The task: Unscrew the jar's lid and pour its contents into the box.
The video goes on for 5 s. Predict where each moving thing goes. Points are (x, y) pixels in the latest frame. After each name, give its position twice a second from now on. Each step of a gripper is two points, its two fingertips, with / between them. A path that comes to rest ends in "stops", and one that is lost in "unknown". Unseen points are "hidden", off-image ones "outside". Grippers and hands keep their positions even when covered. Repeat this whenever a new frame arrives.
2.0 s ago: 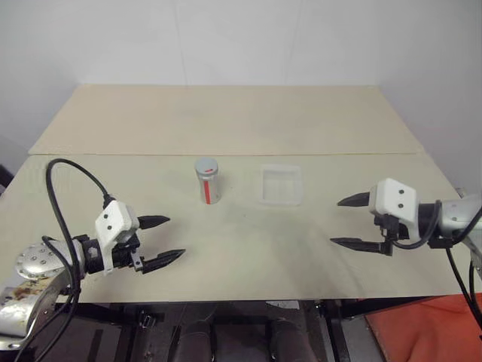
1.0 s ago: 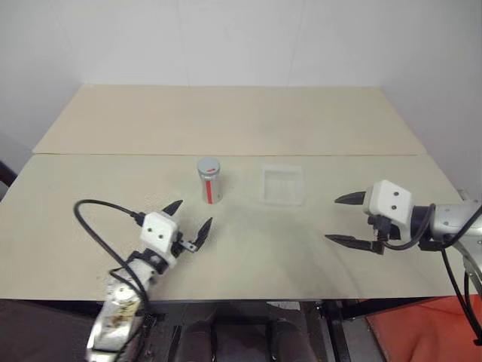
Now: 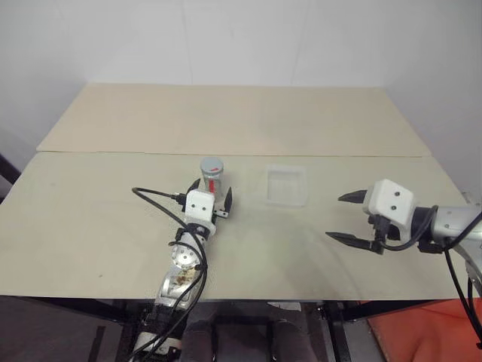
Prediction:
silver jar with red stripe: (212, 183) (212, 183) (216, 182) (215, 175) (235, 189) (242, 191) (243, 190) (242, 192) (244, 208) (239, 206) (237, 197)
grey lid with red arrow: (210, 166) (210, 166) (216, 165) (214, 155) (234, 170) (242, 173) (244, 173) (242, 176) (246, 191) (239, 189) (237, 180)
left gripper: (201, 178)/(230, 186) (199, 171)/(229, 178) (205, 173)/(226, 176) (205, 167)/(226, 169) (225, 180)/(243, 192) (231, 183)/(249, 198) (233, 182)/(251, 196) (233, 186)/(249, 200) (237, 197)/(254, 213) (232, 196)/(249, 211) (228, 188)/(246, 202)
right gripper: (337, 199)/(325, 232) (341, 197)/(327, 230) (341, 196)/(327, 229) (332, 177)/(314, 210) (259, 155)/(234, 183) (244, 152)/(218, 177) (244, 154)/(222, 174) (240, 161)/(222, 179) (230, 178)/(232, 206) (220, 176)/(231, 206) (238, 156)/(234, 195)

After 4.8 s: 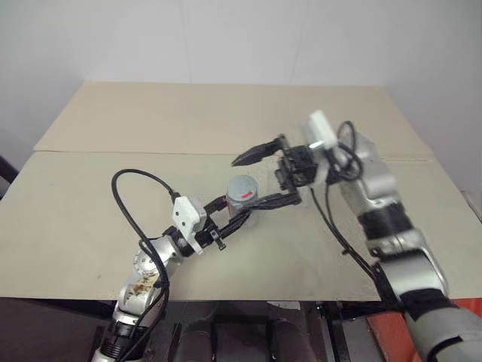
silver jar with red stripe: (242, 204) (229, 185) (230, 183) (229, 183) (229, 184) (240, 200) (243, 204) (243, 200) (241, 193) (239, 189) (237, 188)
grey lid with red arrow: (242, 189) (228, 168) (229, 168) (228, 167) (229, 168) (240, 183) (244, 187) (243, 183) (241, 176) (239, 171) (237, 170)
left gripper: (234, 195)/(252, 210) (219, 177)/(237, 190) (220, 177)/(238, 189) (219, 176)/(238, 189) (220, 177)/(238, 191) (232, 190)/(250, 207) (235, 194)/(253, 210) (235, 191)/(253, 205) (232, 185)/(249, 199) (229, 182)/(247, 197) (228, 180)/(245, 195)
right gripper: (231, 164)/(241, 208) (249, 143)/(223, 175) (240, 148)/(212, 172) (234, 151)/(210, 170) (231, 153)/(212, 172) (232, 168)/(231, 196) (231, 173)/(240, 202) (245, 159)/(244, 197) (247, 146)/(226, 179) (244, 143)/(215, 171) (248, 147)/(220, 174)

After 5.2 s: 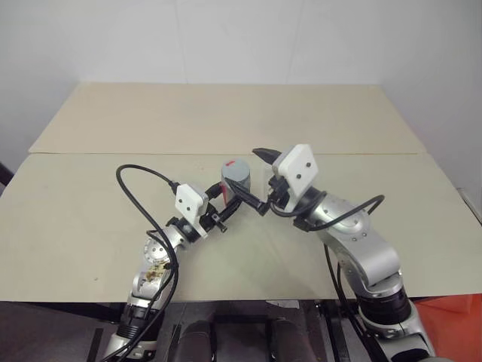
silver jar with red stripe: (236, 189) (228, 186) (229, 187) (231, 187) (227, 186) (226, 187) (228, 188) stops
grey lid with red arrow: (236, 170) (226, 169) (229, 169) (231, 170) (226, 169) (225, 170) (228, 171) (230, 173) stops
left gripper: (227, 181)/(243, 195) (218, 178)/(239, 187) (220, 179)/(240, 190) (222, 179)/(240, 194) (218, 179)/(237, 189) (216, 180)/(236, 189) (219, 180)/(237, 195) (221, 183)/(240, 197) stops
right gripper: (252, 151)/(224, 177) (265, 141)/(237, 167) (246, 138)/(218, 165) (233, 145)/(207, 171) (256, 149)/(231, 175) (262, 161)/(240, 190) (241, 155)/(219, 185) (236, 155)/(215, 181) (229, 163)/(222, 171) (240, 149)/(221, 173) (237, 156)/(217, 181)

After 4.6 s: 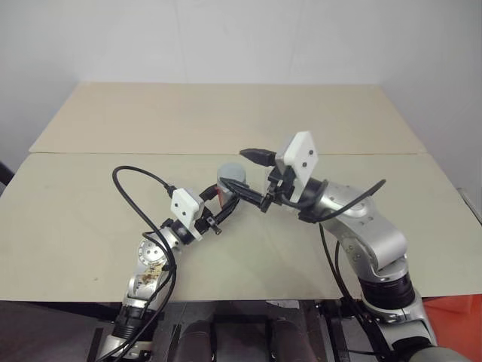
silver jar with red stripe: (231, 191) (232, 190) (232, 189) (231, 189) (233, 191) (237, 196) (240, 202) (228, 182) (234, 165) (265, 142) (284, 139)
grey lid with red arrow: (231, 174) (232, 174) (232, 173) (233, 173) (235, 173) (237, 174) (258, 187) (327, 239) (330, 242) (336, 246) (338, 248)
left gripper: (222, 184)/(241, 195) (222, 184)/(240, 196) (222, 183)/(240, 197) (222, 183)/(240, 196) (224, 183)/(241, 197) (229, 187)/(246, 202) (232, 194)/(250, 207) (219, 174)/(237, 185) (228, 156)/(243, 170) (260, 138)/(273, 148) (287, 135)/(295, 139)
right gripper: (240, 152)/(219, 178) (236, 157)/(217, 181) (234, 160)/(215, 183) (233, 160)/(216, 182) (236, 160)/(218, 182) (237, 160)/(221, 185) (256, 172)/(244, 198) (329, 227)/(313, 243) (334, 222)/(313, 240) (334, 187)/(306, 204) (334, 183)/(305, 199)

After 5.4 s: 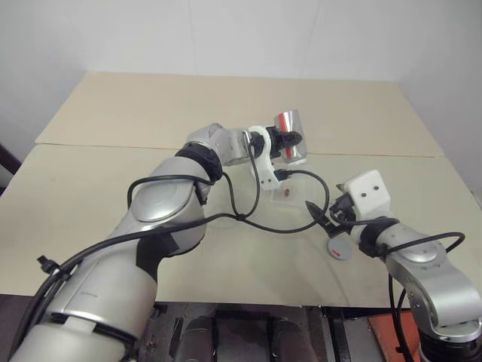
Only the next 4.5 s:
silver jar with red stripe: (291, 138) (269, 126) (231, 147) (227, 162) (225, 171) (224, 171) stops
grey lid with red arrow: (338, 248) (338, 248) (334, 244) stops
left gripper: (294, 135)/(303, 138) (264, 121)/(274, 134) (223, 141)/(242, 146) (216, 158)/(238, 166) (214, 170)/(239, 181) (197, 179)/(220, 197) (176, 194)/(197, 220) (163, 201)/(183, 232) (151, 189)/(177, 218) (123, 188)/(156, 217)
right gripper: (336, 186)/(306, 201) (337, 186)/(306, 201) (326, 189)/(298, 205) (323, 188)/(296, 206) (325, 186)/(298, 204) (335, 192)/(313, 214) (348, 198)/(330, 227) (349, 206)/(336, 238) (337, 207)/(325, 238) (319, 191)/(310, 222)

